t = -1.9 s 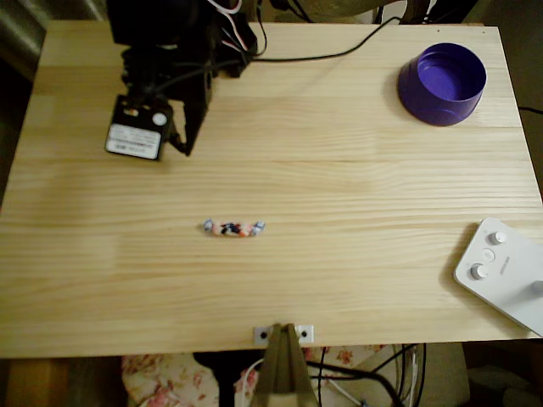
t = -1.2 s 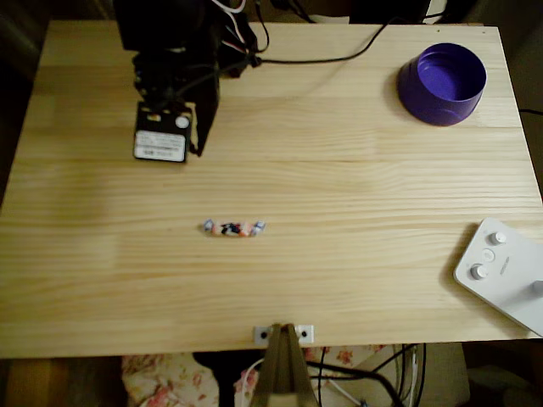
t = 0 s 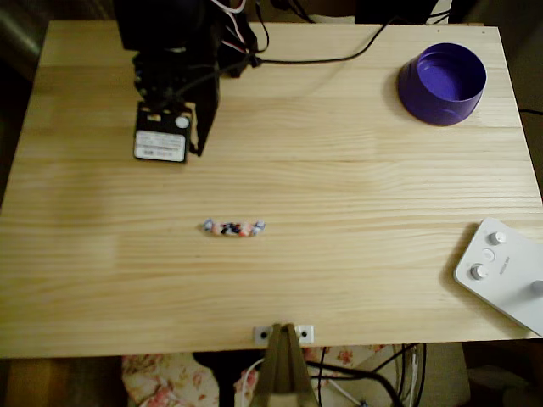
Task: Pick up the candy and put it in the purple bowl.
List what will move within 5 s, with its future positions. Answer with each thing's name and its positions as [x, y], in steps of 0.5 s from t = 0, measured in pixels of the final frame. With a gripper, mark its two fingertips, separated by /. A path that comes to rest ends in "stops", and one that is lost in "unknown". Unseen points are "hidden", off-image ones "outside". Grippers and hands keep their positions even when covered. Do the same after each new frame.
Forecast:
gripper: [199, 157]/[199, 157] [199, 157]/[199, 157] [199, 157]/[199, 157] [199, 157]/[199, 157] [203, 157]/[203, 157] [198, 159]/[198, 159] [188, 166]/[188, 166] [191, 195]/[191, 195] [211, 217]/[211, 217] [228, 203]/[228, 205] [234, 206]/[227, 224]

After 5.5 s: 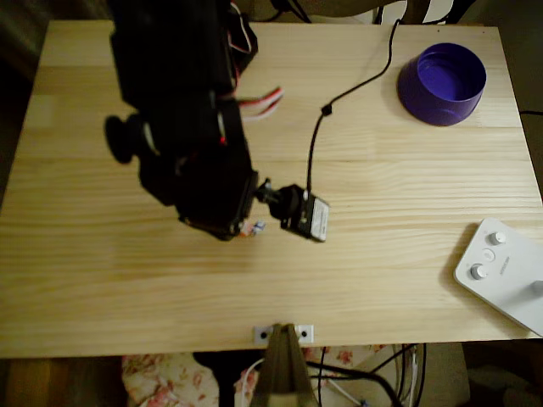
wrapped candy: [234, 228] [234, 228] [233, 229] [237, 230] [230, 226] [229, 227] [232, 229] [244, 228] [254, 226] stops
gripper: [238, 211]/[230, 231] [232, 222]/[224, 242] [233, 222]/[225, 243] [233, 228]/[232, 230] [231, 218]/[226, 227] [222, 216]/[210, 241] [236, 219]/[223, 247] [258, 217]/[246, 246] [259, 220]/[248, 246] [261, 217]/[252, 240] [260, 221]/[256, 232]

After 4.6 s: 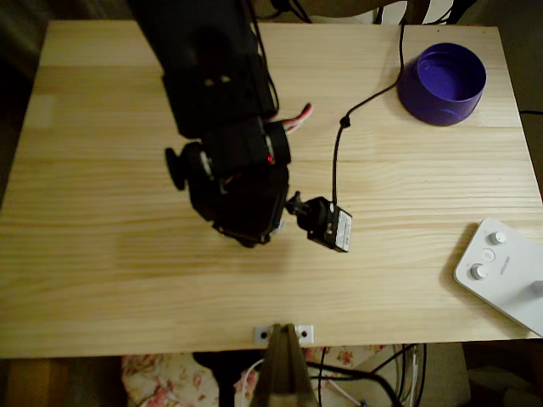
wrapped candy: [254, 226] [253, 225] [252, 225] [262, 199] [281, 155] [313, 103] [392, 37] [446, 17] [481, 24] [487, 40] [460, 80]
gripper: [261, 216]/[252, 238] [260, 220]/[256, 229] [257, 219]/[253, 228] [250, 201]/[245, 210] [261, 167]/[254, 175] [326, 97]/[321, 107] [399, 27]/[398, 37] [456, 9]/[458, 18] [496, 17]/[498, 26] [504, 26]/[506, 35] [498, 38]/[500, 59]

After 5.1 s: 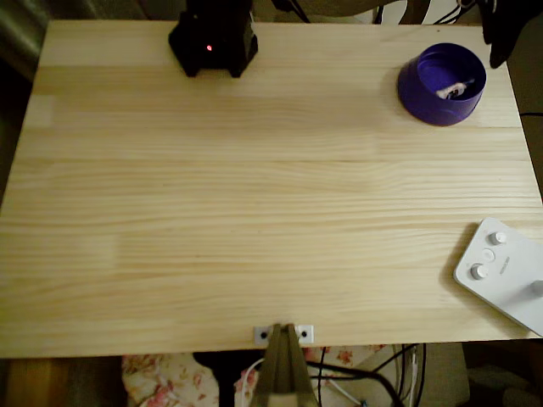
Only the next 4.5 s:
gripper: [496, 42]/[497, 64] [455, 63]/[455, 63] [336, 96]/[336, 96] [220, 135]/[220, 135] [187, 149]/[187, 149] [196, 154]/[196, 154] stops

